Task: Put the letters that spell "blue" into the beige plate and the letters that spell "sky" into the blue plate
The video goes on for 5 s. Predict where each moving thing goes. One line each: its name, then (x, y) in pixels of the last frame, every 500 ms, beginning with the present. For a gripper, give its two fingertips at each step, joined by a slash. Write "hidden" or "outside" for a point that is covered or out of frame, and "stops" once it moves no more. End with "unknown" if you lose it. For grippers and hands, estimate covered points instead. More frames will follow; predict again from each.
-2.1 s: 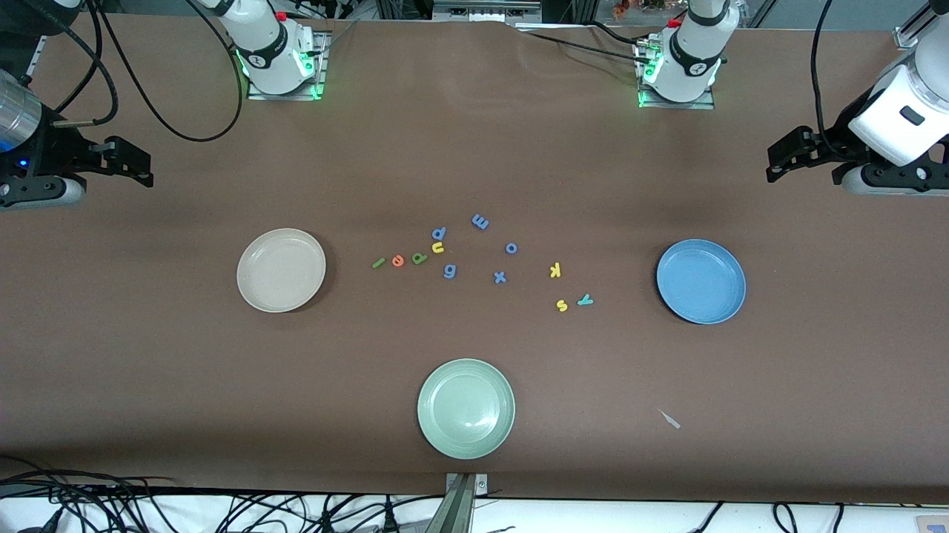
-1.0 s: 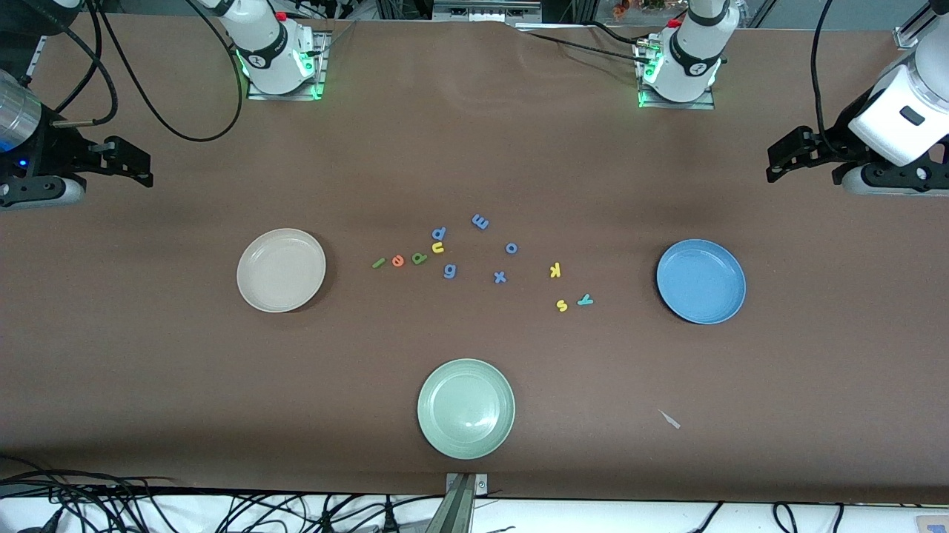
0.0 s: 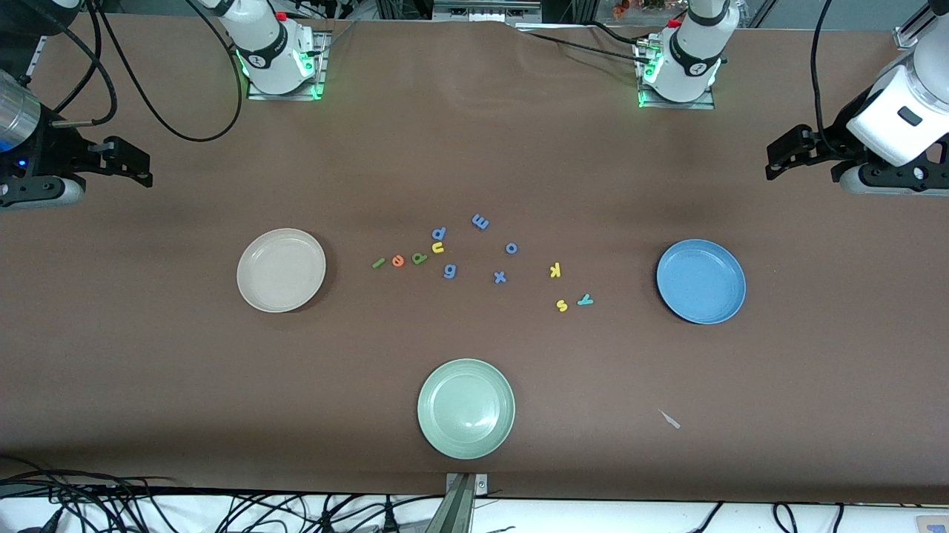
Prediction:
robot's left gripper: (769, 173)/(829, 175) (766, 173)/(825, 176) (742, 179)/(798, 183) (656, 215)/(707, 221) (567, 249)/(611, 247) (551, 273)/(588, 267) (542, 273)/(574, 268) (540, 270)/(567, 267) (543, 270)/(559, 268) (561, 268)/(570, 267) (642, 270)/(652, 271)
robot's right gripper: (88, 187)/(149, 182) (88, 188)/(149, 183) (100, 194)/(159, 188) (161, 204)/(215, 201) (260, 232)/(306, 238) (319, 241)/(356, 254) (350, 250)/(383, 265) (359, 254)/(390, 268) (364, 259)/(386, 269) (372, 264)/(378, 267) (355, 267)/(359, 268)

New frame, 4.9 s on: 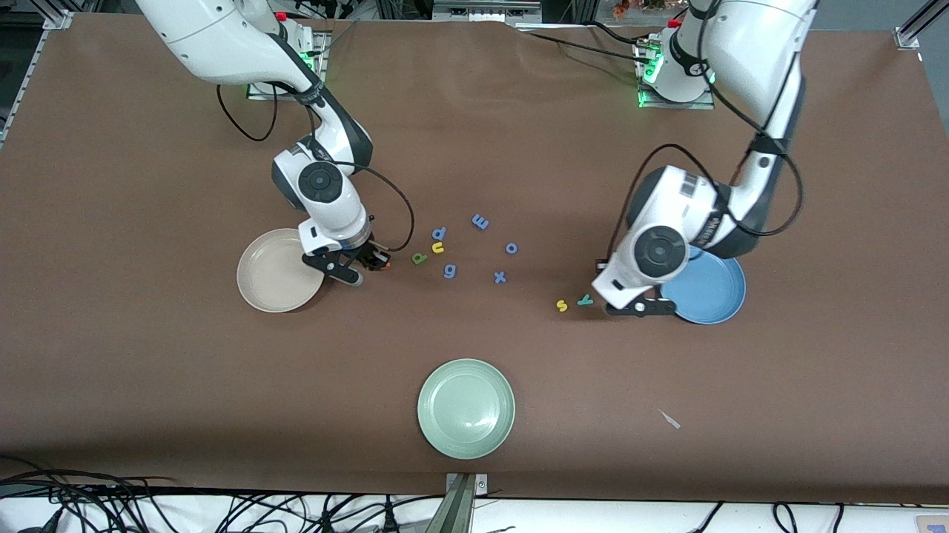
orange letter e: (387, 264) (391, 265) (387, 265) (387, 265) hidden hidden hidden hidden (328, 277) (306, 270) hidden
robot's left gripper: (620, 268)/(631, 268) (689, 273)/(699, 274) (678, 271)/(702, 275) (629, 264)/(669, 279) (585, 268)/(617, 293) (589, 277)/(616, 306) (586, 286)/(609, 314) (580, 288)/(600, 313) (584, 297)/(593, 308) (594, 299)/(601, 308) (659, 287)/(668, 295)
robot's right gripper: (367, 266)/(371, 267) (301, 272)/(305, 273) (284, 266)/(307, 270) (337, 257)/(360, 266) (372, 260)/(394, 271) (374, 262)/(395, 273) (380, 261)/(396, 269) (386, 265)/(390, 267) (347, 271)/(351, 273) (297, 264)/(304, 265) (314, 256)/(340, 264)

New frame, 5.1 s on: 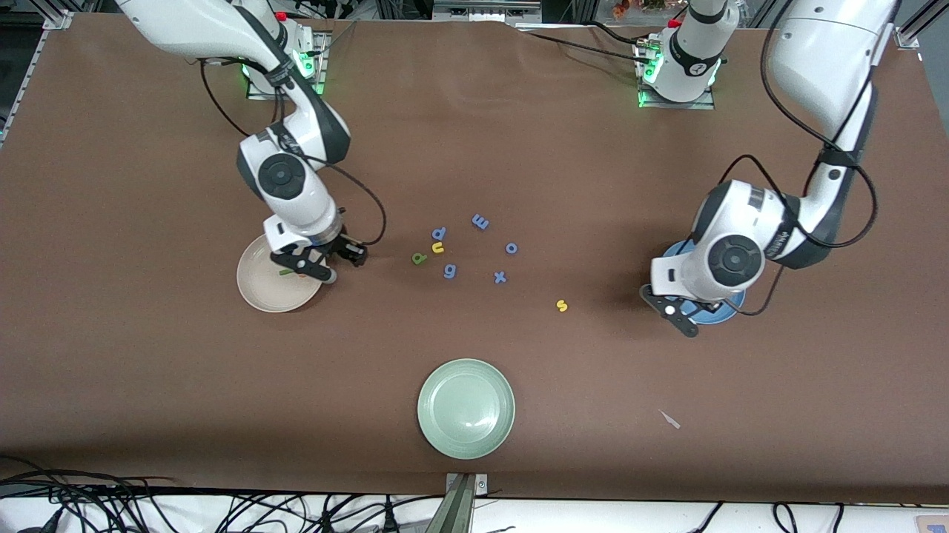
green letter b: (418, 258) (418, 258) (418, 258) (418, 258) (417, 261) hidden (383, 271) hidden hidden hidden (264, 274)
robot's left gripper: (676, 286)/(685, 293) (685, 276)/(702, 289) (635, 273)/(671, 299) (586, 286)/(626, 304) (560, 292)/(600, 281) (547, 306)/(576, 293) (546, 305)/(569, 294) (551, 305)/(567, 297) (558, 305)/(566, 302) (607, 290)/(616, 287) (695, 280)/(704, 278)
robot's right gripper: (330, 254)/(355, 264) (388, 247)/(409, 262) (405, 246)/(424, 261) (406, 249)/(425, 263) (407, 252)/(425, 266) (411, 255)/(423, 264) (383, 268)/(392, 273) (284, 268)/(297, 270) (250, 267)/(267, 267) (309, 255)/(334, 261) (390, 239)/(412, 252)

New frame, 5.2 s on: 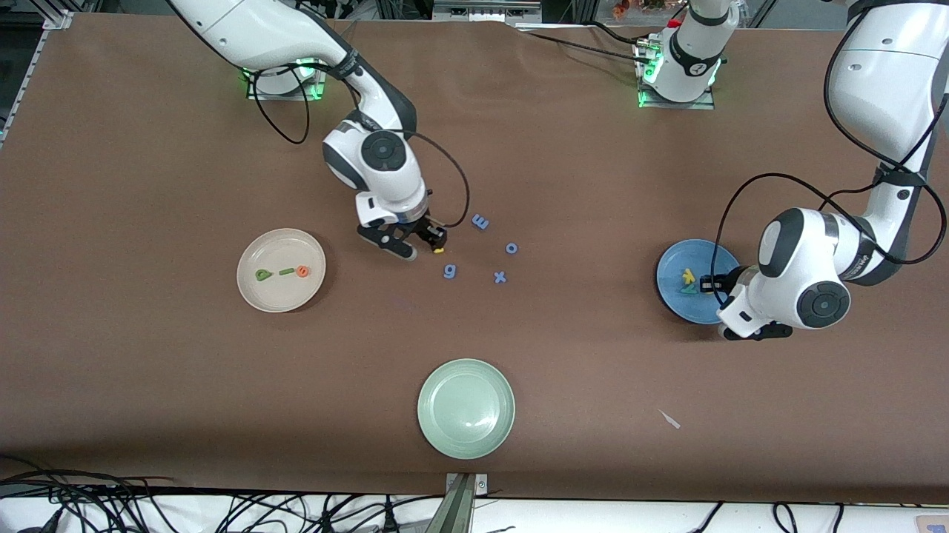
yellow letter u: (437, 247) hidden (437, 247) (437, 247) hidden hidden hidden hidden hidden hidden (264, 253)
robot's left gripper: (706, 278)/(722, 277) (685, 275)/(728, 276) (716, 261)/(771, 262) (756, 246)/(817, 245) (775, 226)/(833, 223) (769, 198)/(827, 195) (753, 193)/(812, 193) (760, 195)/(819, 195) stops
robot's right gripper: (408, 235)/(432, 248) (413, 240)/(443, 244) (423, 241)/(453, 239) (425, 248)/(454, 245) (425, 252)/(451, 249) (433, 254)/(445, 252) (421, 267)/(432, 265) (331, 271)/(343, 267) (261, 264)/(275, 260) (235, 255)/(277, 245) (185, 229)/(238, 223)

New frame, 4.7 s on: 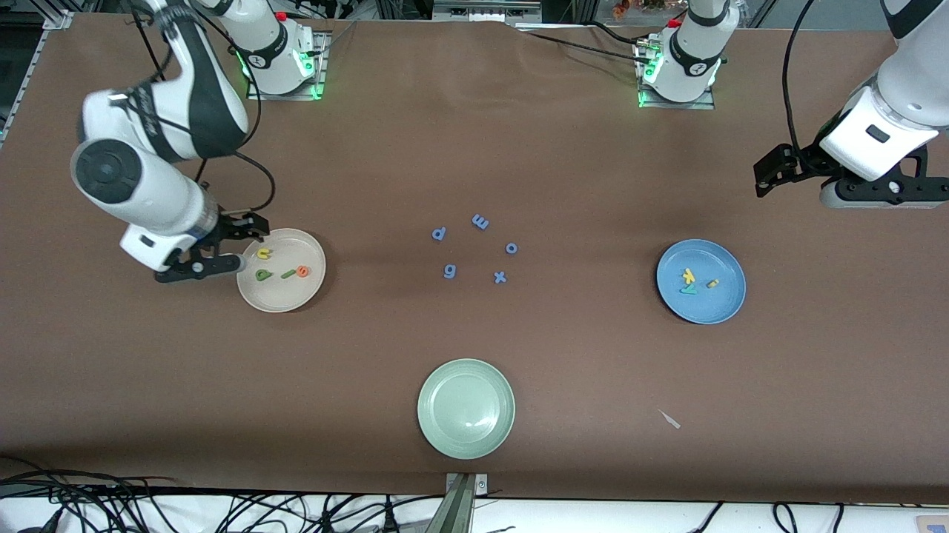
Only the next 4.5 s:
robot's left gripper: (760, 191)/(820, 191) (761, 189)/(822, 190) (770, 188)/(831, 193) (787, 192)/(848, 199) (795, 191)/(857, 201) stops
robot's right gripper: (208, 245)/(257, 237) (165, 216)/(221, 211) (145, 214)/(202, 211) (148, 215)/(204, 210) (136, 217)/(192, 212) (125, 220)/(180, 214) (127, 220)/(181, 214) (123, 221)/(178, 215) (88, 213)/(149, 208) (90, 213)/(151, 207)

